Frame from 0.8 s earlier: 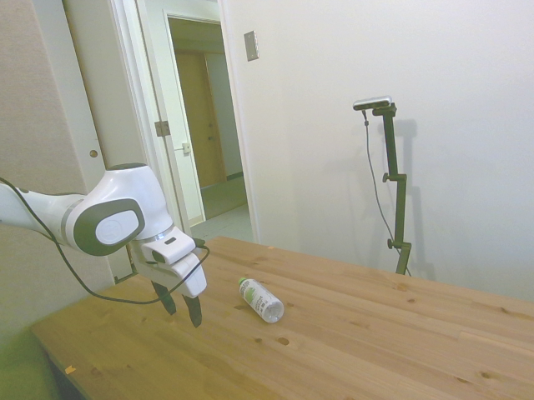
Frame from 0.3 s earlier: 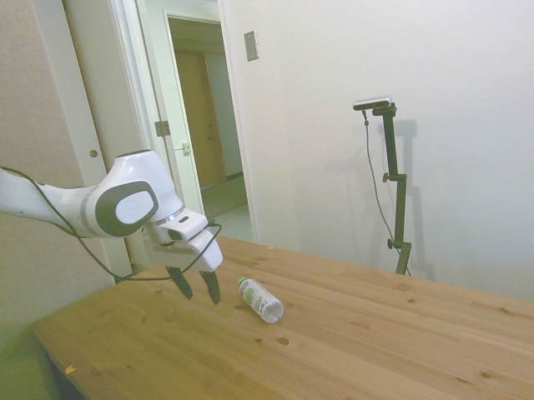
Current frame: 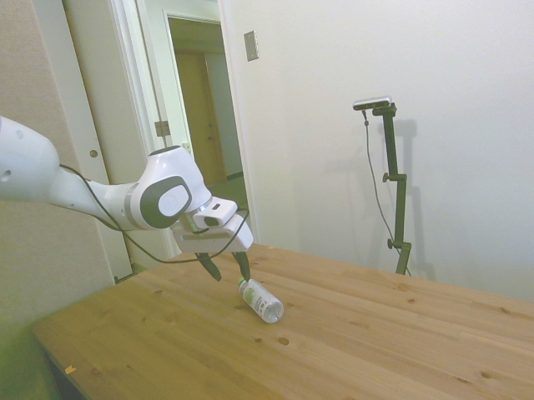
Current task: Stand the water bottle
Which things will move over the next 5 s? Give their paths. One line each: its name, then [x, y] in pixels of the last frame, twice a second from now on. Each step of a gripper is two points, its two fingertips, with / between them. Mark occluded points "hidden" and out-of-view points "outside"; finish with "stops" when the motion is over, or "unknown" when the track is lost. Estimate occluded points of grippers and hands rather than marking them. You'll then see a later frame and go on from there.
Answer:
water bottle with green cap: [261, 301] [261, 301] [260, 301] [259, 302] [257, 302] [255, 303] [255, 303] [251, 304] [258, 293] [285, 271] [311, 249]
gripper: [247, 277]/[221, 276] [255, 262]/[228, 267] [267, 272]/[239, 279] [260, 275]/[234, 283] [257, 283]/[231, 289] [253, 288]/[227, 293] [250, 287]/[227, 292] [246, 286]/[235, 288] [261, 269]/[254, 270] [292, 233]/[285, 234] [309, 214]/[304, 215]

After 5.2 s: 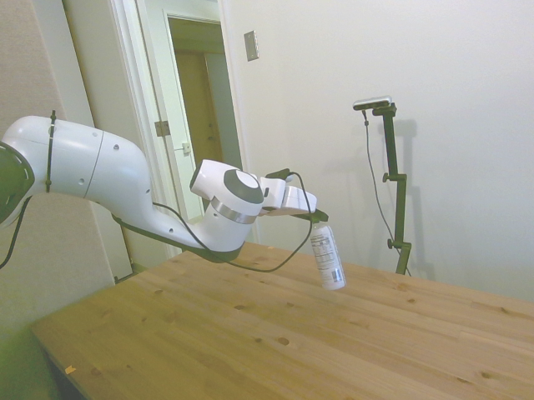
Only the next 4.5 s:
water bottle with green cap: [327, 254] [315, 253] [307, 255] [303, 257] [302, 260] stops
gripper: [322, 217]/[316, 218] [316, 217]/[311, 215] [301, 226]/[296, 224] [298, 227]/[292, 225] [305, 226]/[296, 223] [310, 218]/[293, 214] [295, 219]/[274, 215] [265, 244]/[242, 237] [258, 262]/[234, 252] [259, 262]/[235, 253]

